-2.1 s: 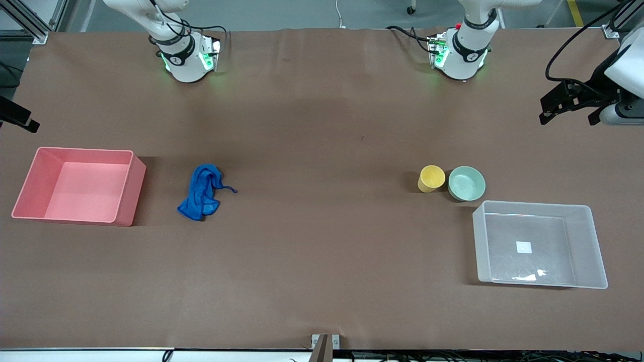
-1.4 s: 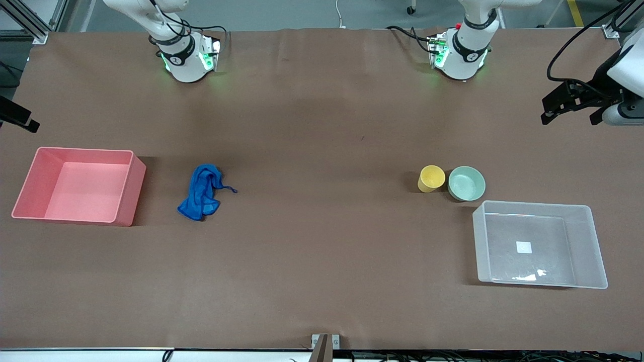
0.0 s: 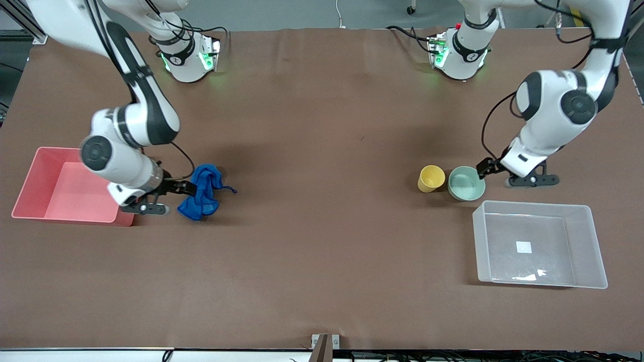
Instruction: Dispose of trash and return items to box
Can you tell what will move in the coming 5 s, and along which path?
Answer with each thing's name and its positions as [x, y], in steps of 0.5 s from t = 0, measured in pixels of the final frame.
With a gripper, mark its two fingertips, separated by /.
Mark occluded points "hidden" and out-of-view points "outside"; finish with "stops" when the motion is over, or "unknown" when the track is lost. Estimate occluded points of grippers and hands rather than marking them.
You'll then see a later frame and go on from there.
blue cloth: [202, 192] [203, 192] [199, 190] [152, 182] [70, 171] [86, 180] [103, 184] [109, 185] stops
green bowl: [466, 184] [466, 184] [466, 184] [476, 183] [496, 180] [519, 221] [521, 243] [514, 243] stops
robot's left gripper: [481, 178]/[509, 176] [473, 184]/[499, 182] [472, 187]/[493, 185] [482, 186]/[484, 186] [513, 181]/[514, 181] [541, 229]/[542, 229] [539, 246]/[540, 246] [529, 246]/[536, 247] [558, 243]/[594, 248] [559, 176]/[601, 180] [512, 140]/[550, 144]
robot's right gripper: [166, 192]/[193, 193] [186, 189]/[208, 190] [196, 188]/[203, 189] [138, 171]/[144, 172] [54, 166]/[59, 166] [80, 177]/[84, 177] [88, 182]/[100, 181] [44, 183]/[76, 184] [7, 160]/[46, 166] outside/[23, 126] outside/[36, 130]

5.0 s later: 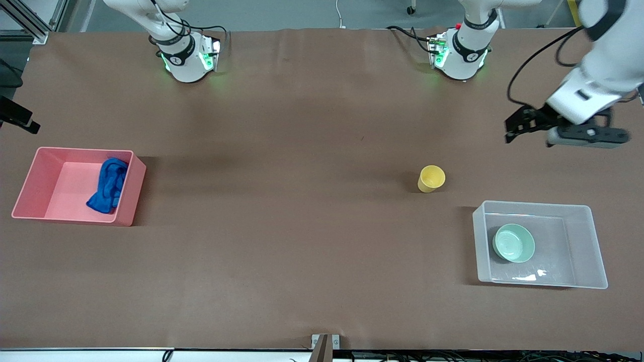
yellow cup: [431, 179] [431, 179] [431, 179] [431, 179] [436, 180] [483, 200] [521, 231] [520, 234] stops
robot's left gripper: [509, 141]/[547, 145] [457, 166]/[488, 170] [432, 180]/[459, 185] [433, 183]/[450, 186] [442, 181]/[443, 181] [498, 202]/[499, 202] [536, 237]/[537, 237] [533, 238]/[535, 238] [531, 238]/[548, 241] [559, 206]/[599, 212] [560, 143]/[604, 149]

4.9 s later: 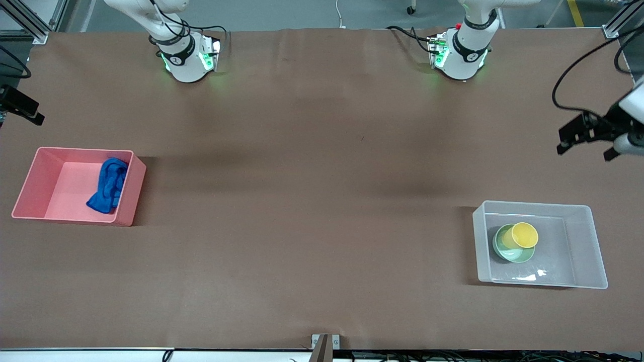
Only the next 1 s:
robot's left gripper: [560, 151]/[603, 157] [576, 121]/[624, 126] [569, 118]/[615, 122]

